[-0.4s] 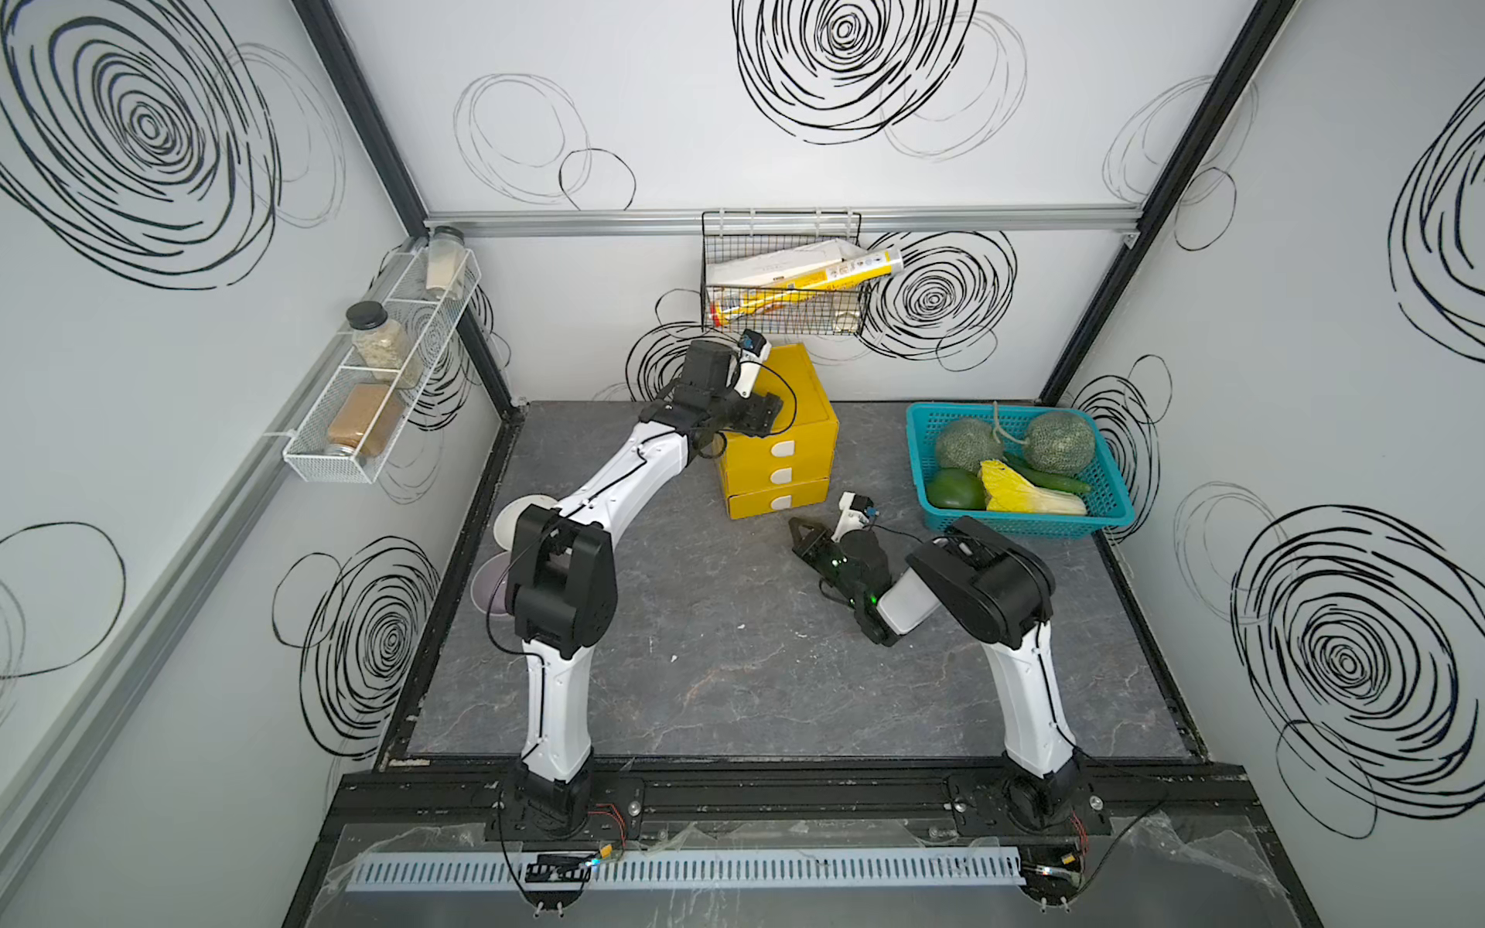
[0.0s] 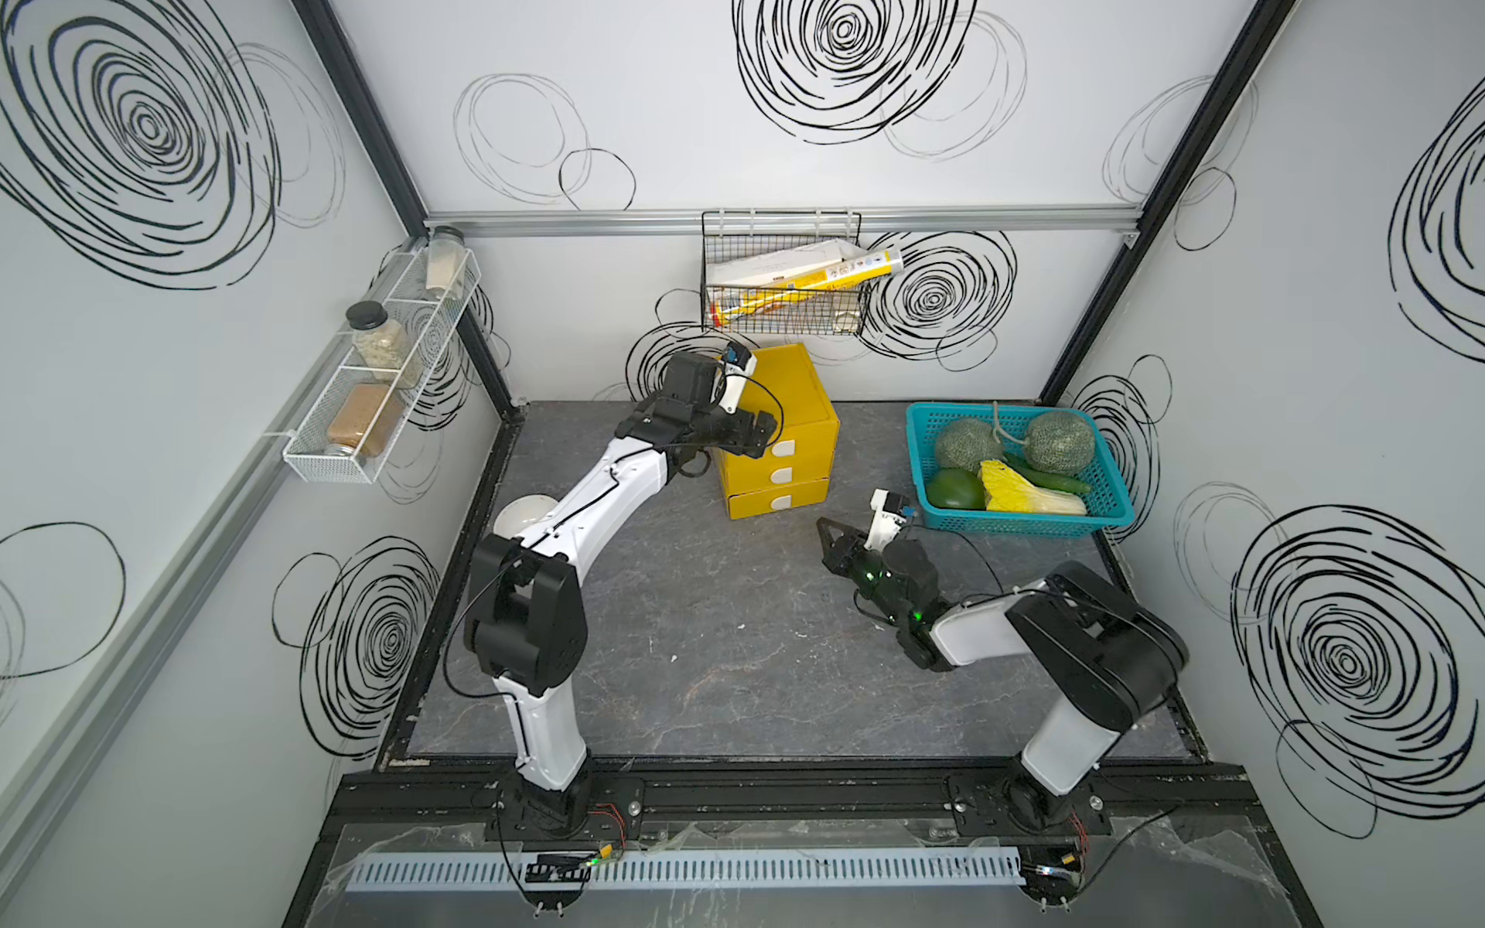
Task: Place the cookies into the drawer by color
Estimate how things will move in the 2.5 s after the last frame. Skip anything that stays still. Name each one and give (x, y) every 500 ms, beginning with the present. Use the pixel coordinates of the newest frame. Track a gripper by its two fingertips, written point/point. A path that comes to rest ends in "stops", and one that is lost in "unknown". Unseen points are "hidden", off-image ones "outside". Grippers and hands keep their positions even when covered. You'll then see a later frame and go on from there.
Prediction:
robot's left gripper: (725, 406)/(774, 424) (687, 439)/(740, 461) (607, 501)/(663, 513) (601, 539)/(655, 550) (582, 527)/(637, 529) (575, 527)/(631, 525)
robot's right gripper: (820, 520)/(823, 521) (857, 513)/(881, 513) (920, 528)/(986, 524) (961, 544)/(1026, 551) (972, 537)/(1035, 547) (967, 521)/(1028, 528)

